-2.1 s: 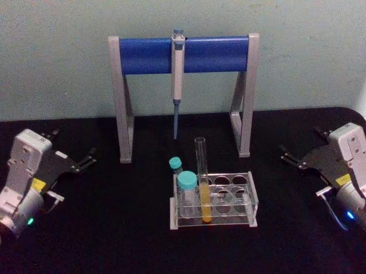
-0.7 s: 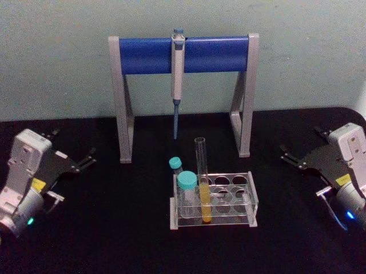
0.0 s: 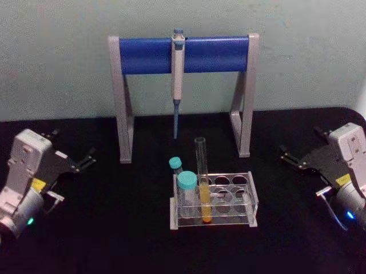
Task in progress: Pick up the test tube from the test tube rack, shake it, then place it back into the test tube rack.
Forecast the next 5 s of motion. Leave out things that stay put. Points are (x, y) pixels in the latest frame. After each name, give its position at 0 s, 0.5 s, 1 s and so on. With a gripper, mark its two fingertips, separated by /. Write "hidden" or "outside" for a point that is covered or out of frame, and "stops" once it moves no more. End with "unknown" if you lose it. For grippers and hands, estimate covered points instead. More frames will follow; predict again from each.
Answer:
robot's right gripper: (284, 146)/(317, 128) (284, 146)/(317, 128) (284, 146)/(317, 128) (275, 154)/(307, 135) (250, 171)/(278, 150) (220, 182)/(242, 157) (198, 178)/(218, 153) (187, 171)/(207, 146) (185, 173)/(204, 148) (186, 171)/(204, 148) (190, 166)/(200, 153)

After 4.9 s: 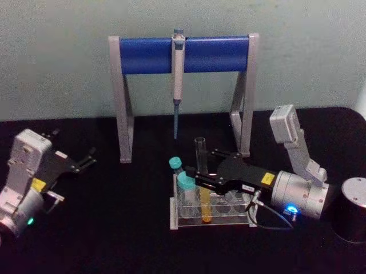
glass test tube with orange liquid: (203, 180) (202, 179) (203, 179) (206, 174) (209, 169) (213, 141) (215, 122) (227, 120) (234, 130) (218, 135) (217, 120)
robot's right gripper: (189, 167)/(201, 152) (194, 162)/(198, 157) (194, 162)/(198, 157) (199, 159)/(204, 152) (204, 153)/(209, 146) (209, 123)/(214, 116) (211, 103)/(217, 98) (222, 99)/(228, 94) (237, 115)/(243, 110) (207, 119)/(213, 113) (214, 101)/(221, 95)

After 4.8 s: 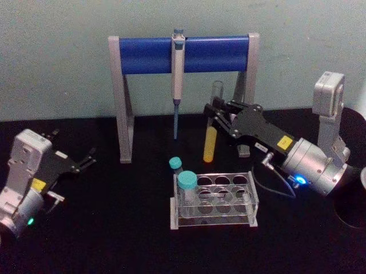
glass test tube with orange liquid: (213, 122) (224, 116) (245, 126) (234, 123) (224, 120) (224, 120) (241, 124) (228, 133) (218, 131) (224, 120) (225, 120)
robot's right gripper: (210, 104)/(216, 98) (222, 99)/(228, 94) (241, 110)/(248, 104) (222, 126)/(227, 119) (211, 105)/(217, 99) (218, 99)/(225, 94) (238, 105)/(245, 99) (227, 126)/(232, 120) (210, 110)/(216, 104) (221, 103)/(227, 97) (222, 102)/(228, 97)

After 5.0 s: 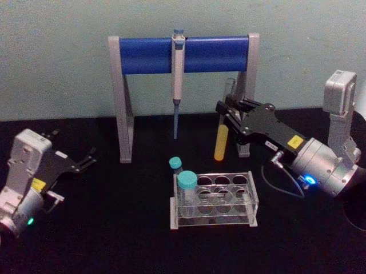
glass test tube with orange liquid: (225, 120) (224, 120) (221, 134) (218, 147) (214, 156) (210, 159) (209, 164) (208, 172) (207, 178) (207, 182) (205, 180)
robot's right gripper: (222, 102)/(228, 97) (221, 103)/(227, 97) (218, 113)/(224, 106) (214, 133)/(219, 126) (210, 139)/(215, 132) (206, 141)/(211, 135) (204, 148)/(209, 141) (203, 155)/(208, 149) (202, 162)/(207, 156) stops

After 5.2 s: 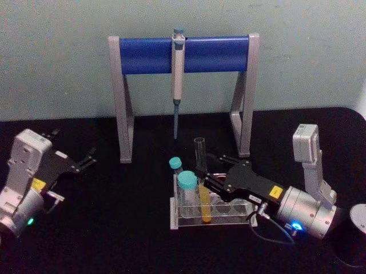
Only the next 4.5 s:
robot's right gripper: (199, 167)/(208, 156) (194, 172)/(213, 151) (193, 173)/(214, 149) (210, 134)/(237, 108) (263, 120)/(299, 106) (267, 155)/(300, 144) (266, 167)/(299, 157) stops

